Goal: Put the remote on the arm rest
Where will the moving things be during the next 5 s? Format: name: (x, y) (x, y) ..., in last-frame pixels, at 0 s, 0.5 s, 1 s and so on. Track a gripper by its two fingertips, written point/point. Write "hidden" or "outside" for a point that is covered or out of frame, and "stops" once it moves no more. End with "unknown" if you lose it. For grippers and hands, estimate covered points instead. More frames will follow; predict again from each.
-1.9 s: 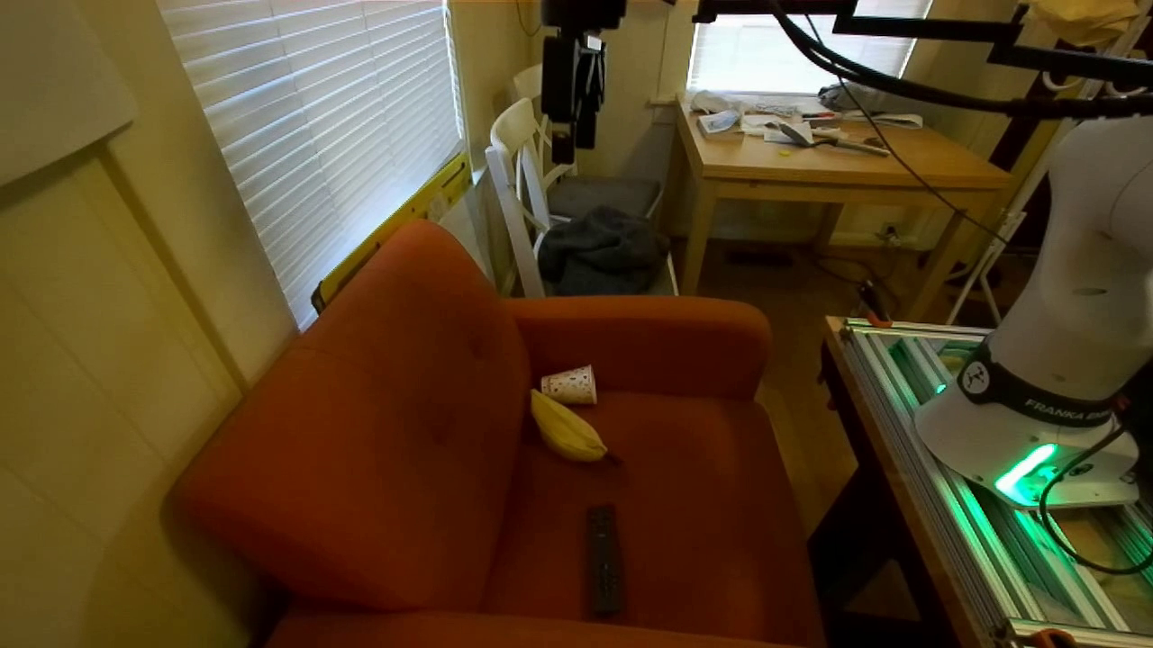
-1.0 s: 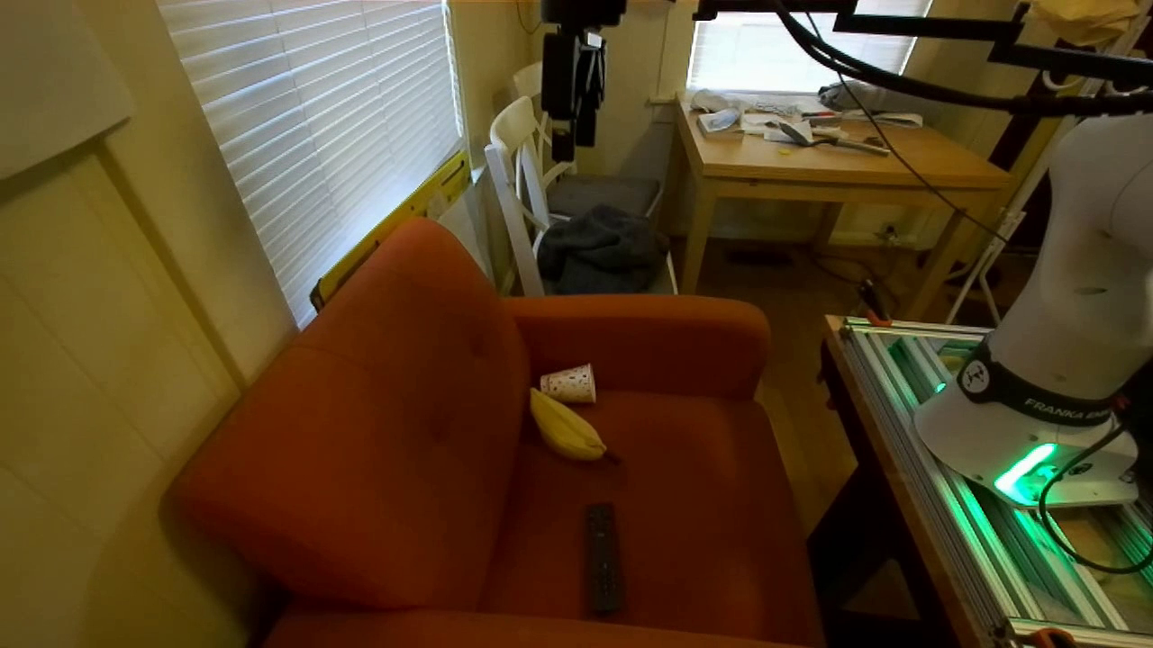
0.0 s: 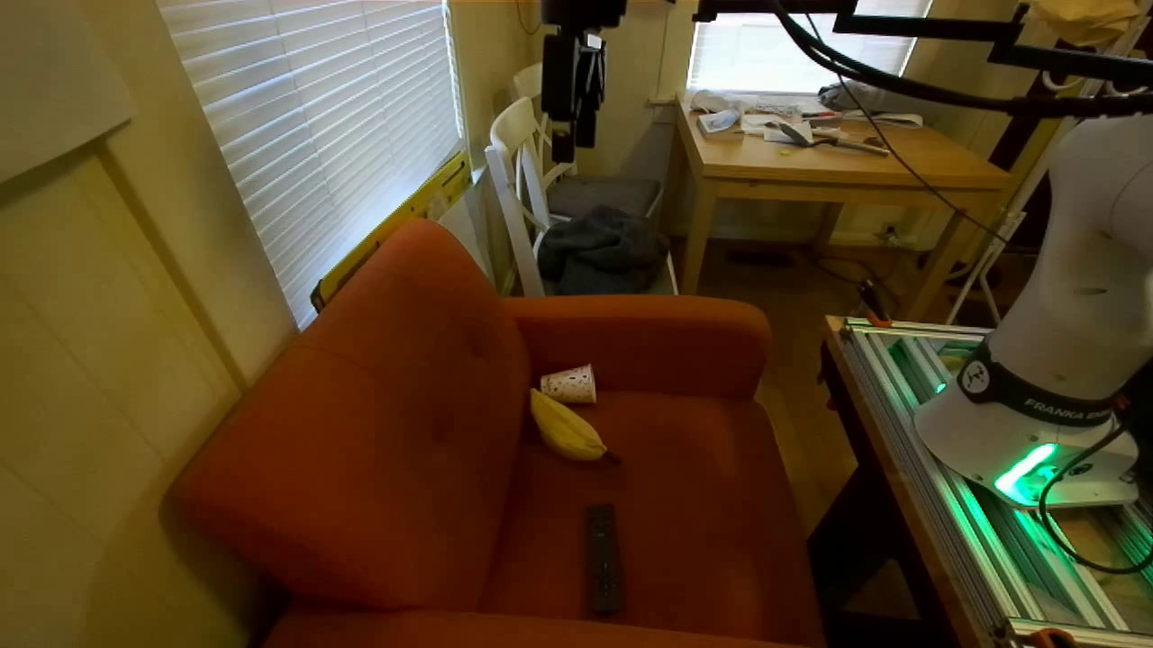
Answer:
gripper: (584, 146)/(563, 160) (584, 146)/(563, 160) (580, 152)/(568, 170) (580, 153)/(568, 171) (584, 158)/(549, 174) (583, 193)/(541, 211) (606, 239)/(568, 263) (606, 240)/(568, 263) (613, 279)/(579, 307) (612, 322)/(583, 353) (613, 340)/(587, 371)

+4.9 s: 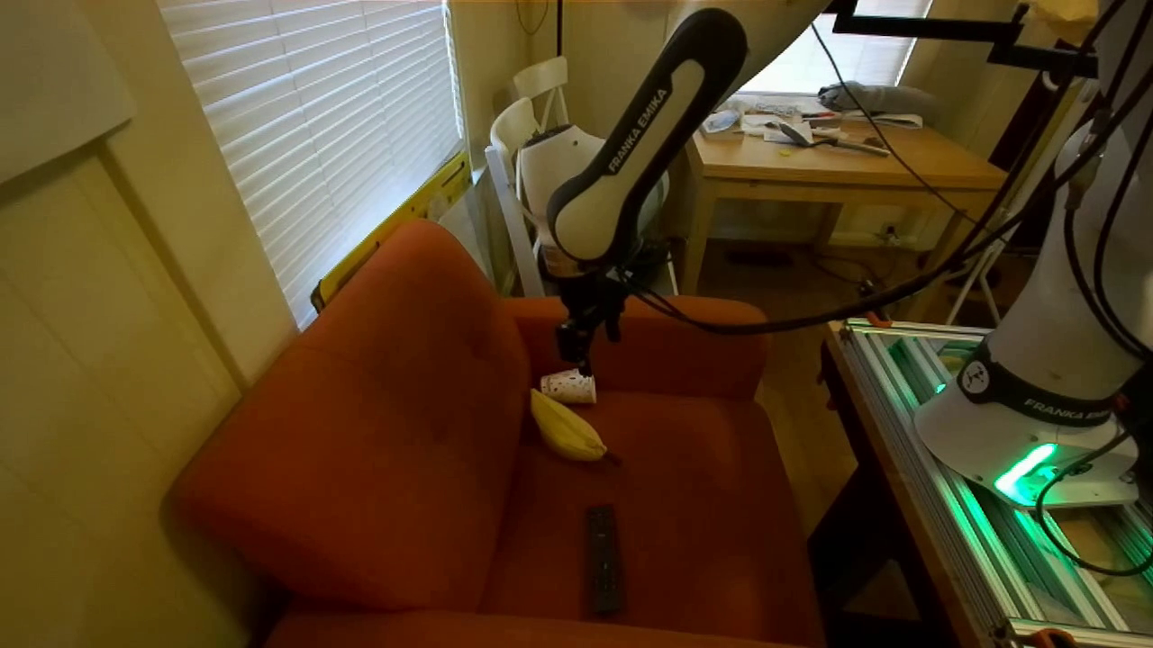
gripper: (614, 340)/(588, 372) (613, 340)/(586, 372) (622, 379)/(593, 415) (631, 425)/(605, 468) (631, 427)/(606, 472) (635, 452)/(605, 496) (617, 481)/(582, 518) (620, 503)/(583, 536) (633, 503)/(595, 532) (624, 506)/(586, 534) (610, 514)/(572, 540)

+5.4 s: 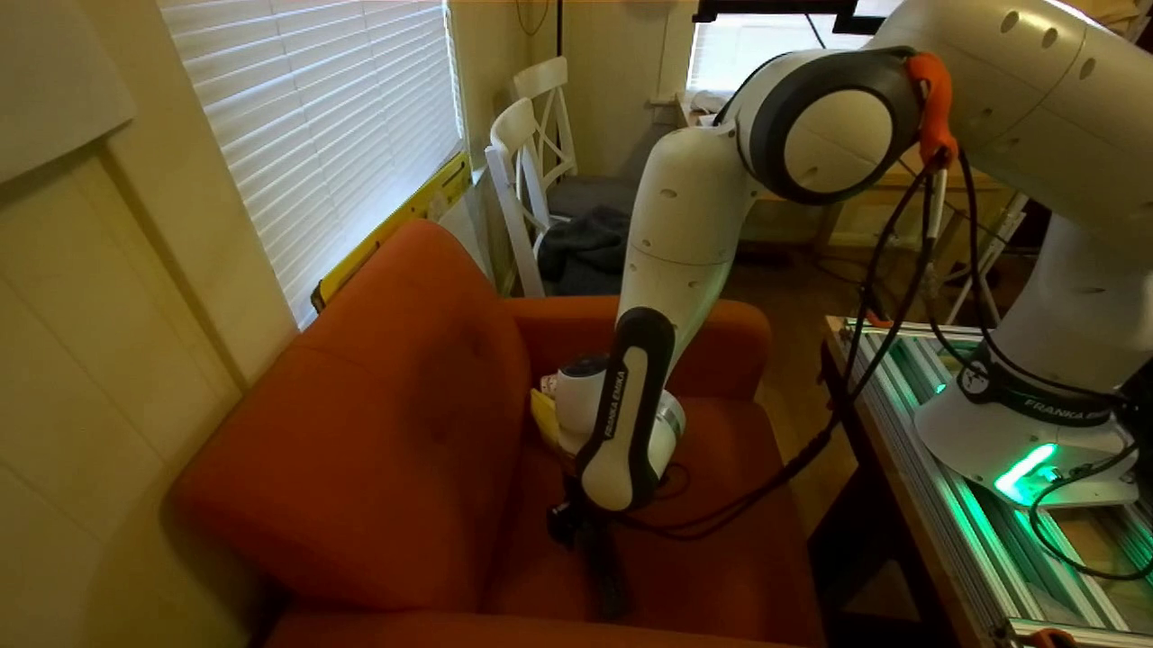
gripper: (604, 520)/(571, 544) (606, 524)/(567, 552) (604, 531)/(579, 553) (584, 541)/(578, 546) (580, 513)/(579, 514) (581, 511)/(562, 525) (611, 516)/(573, 546) (632, 521)/(593, 552) (625, 518)/(585, 546) (621, 521)/(582, 549) (608, 530)/(586, 545)

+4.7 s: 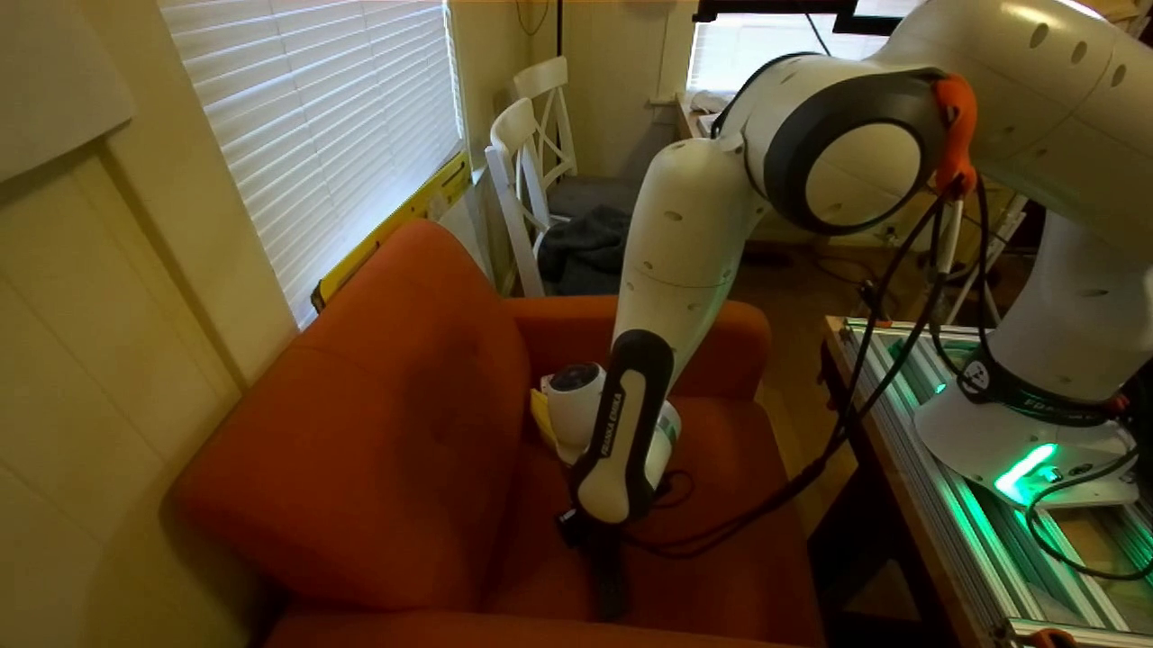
black remote control: (605, 565) (612, 562) (607, 541) (593, 481) (585, 430) (583, 398) (594, 382) (601, 370) (603, 366) (611, 346) (620, 324)
gripper: (617, 525)/(585, 547) (607, 530)/(585, 545) (602, 516)/(580, 530) (589, 465)/(568, 479) (585, 412)/(568, 430) (573, 380)/(559, 400) (586, 363)/(573, 382) (593, 350)/(581, 370) (593, 350)/(581, 369) (603, 328)/(591, 347) (609, 309)/(599, 327)

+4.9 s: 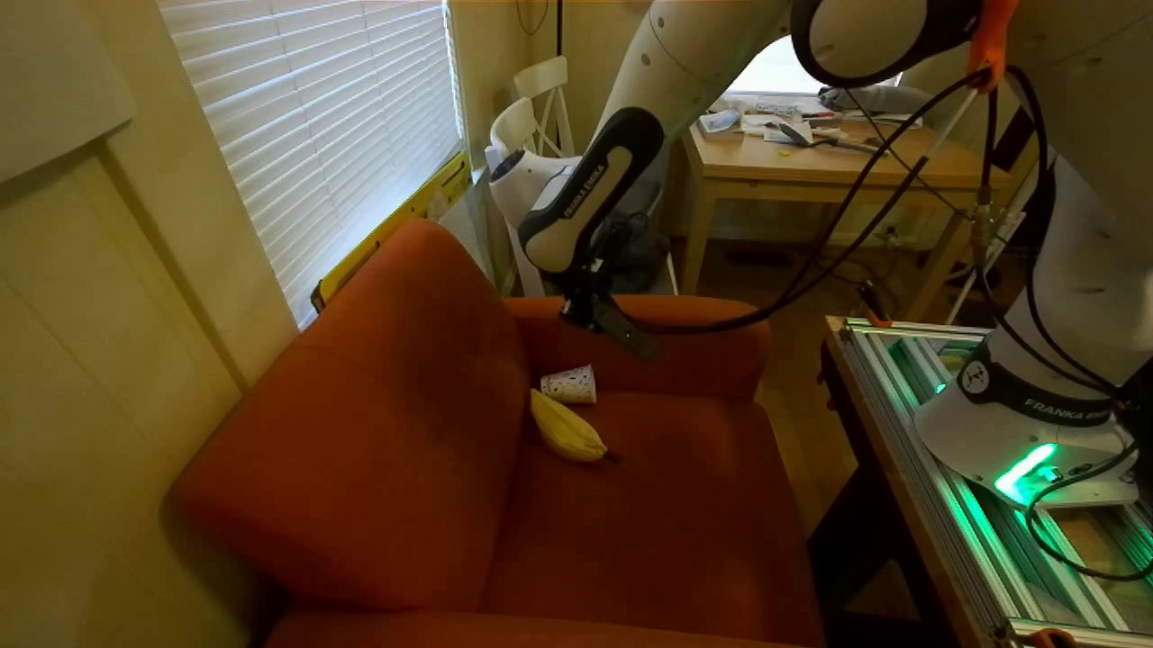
black remote control: (620, 326) (625, 315) (630, 305) stops
gripper: (609, 311)/(599, 330) (613, 299)/(605, 316) (622, 293)/(616, 310) (619, 289)/(615, 306) (620, 288)/(616, 305) (621, 287)/(618, 304) (620, 288)/(617, 304) (619, 288)/(616, 304) (617, 279)/(612, 308) (611, 275)/(606, 306) (597, 266)/(589, 298)

